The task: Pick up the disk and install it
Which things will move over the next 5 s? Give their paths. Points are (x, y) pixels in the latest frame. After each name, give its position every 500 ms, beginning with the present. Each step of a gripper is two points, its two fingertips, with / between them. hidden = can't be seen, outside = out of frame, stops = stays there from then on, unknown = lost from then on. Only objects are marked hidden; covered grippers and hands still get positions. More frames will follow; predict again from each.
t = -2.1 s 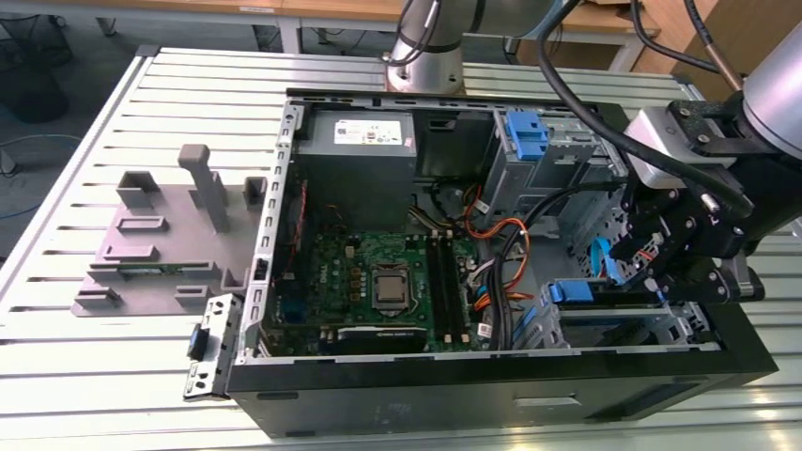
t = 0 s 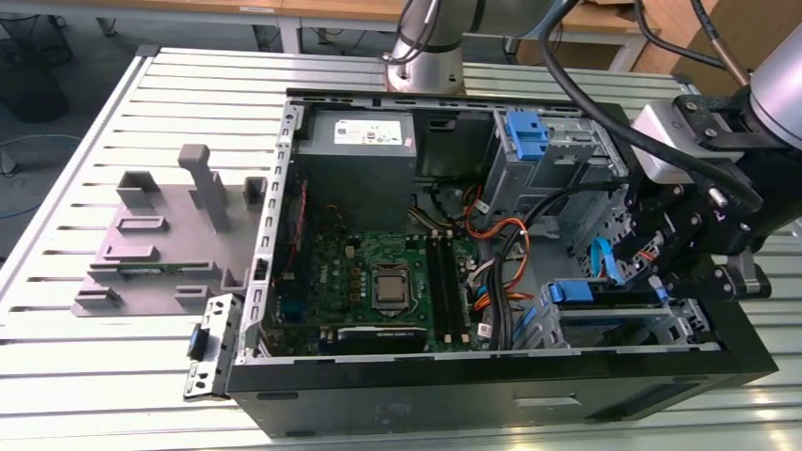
black robot gripper: (615, 252)/(630, 287) (618, 251)/(633, 286) (620, 250)/(636, 285) (623, 248)/(639, 284) (630, 248)/(647, 283) (640, 247)/(657, 282) (649, 248)/(666, 282) stops

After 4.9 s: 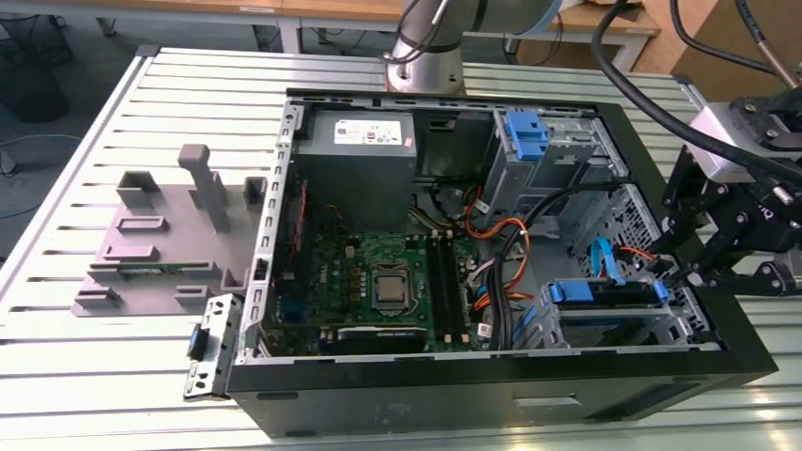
black robot gripper: (652, 248)/(669, 282) (650, 250)/(668, 283) (649, 250)/(666, 284) (648, 250)/(665, 284) (647, 250)/(664, 284) (647, 249)/(663, 283) (646, 252)/(661, 281) (646, 255)/(658, 279) (646, 258)/(655, 276) stops

